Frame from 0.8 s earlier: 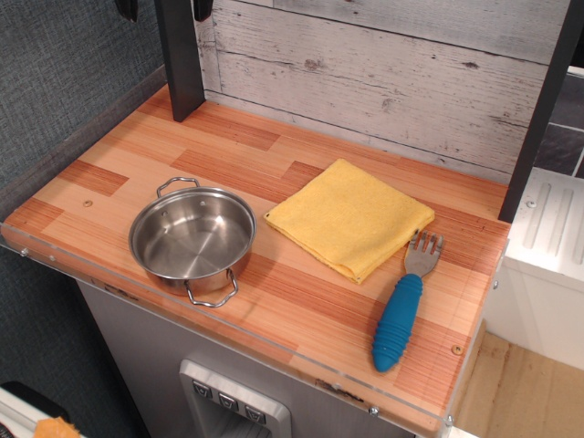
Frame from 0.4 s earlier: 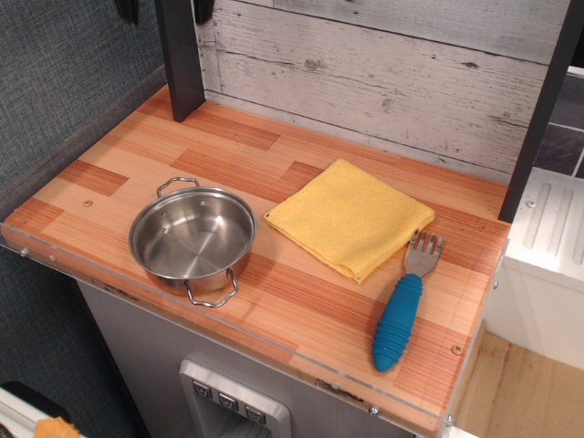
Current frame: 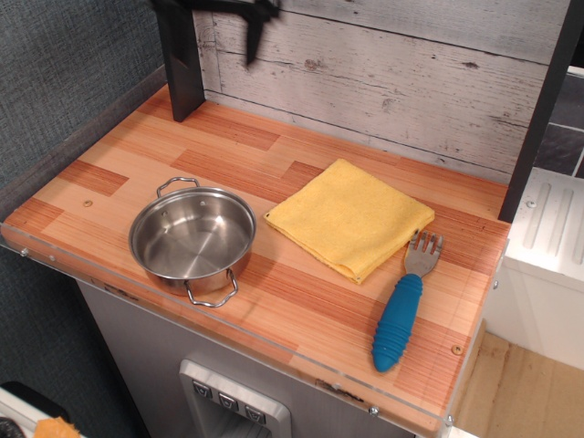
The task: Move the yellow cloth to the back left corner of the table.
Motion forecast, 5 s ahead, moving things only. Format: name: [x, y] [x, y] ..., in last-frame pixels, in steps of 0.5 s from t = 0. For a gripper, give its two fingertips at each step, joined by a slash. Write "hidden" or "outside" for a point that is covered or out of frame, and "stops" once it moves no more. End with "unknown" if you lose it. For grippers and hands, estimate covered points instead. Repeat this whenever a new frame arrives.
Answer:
yellow cloth: [349, 218] [349, 218] [349, 218] [349, 218] [334, 204] [308, 187] [264, 169] [231, 155] [214, 150] [206, 149] [203, 150]
black robot gripper: [182, 62]/[250, 66] [255, 121]/[319, 136] [319, 186]/[351, 197] [346, 224]/[356, 228] [330, 214]/[339, 217] [304, 198]/[313, 200] [262, 179]/[271, 181] [229, 163]/[237, 165] [211, 157]/[220, 159] [192, 137]/[216, 141] [171, 103]/[221, 112]

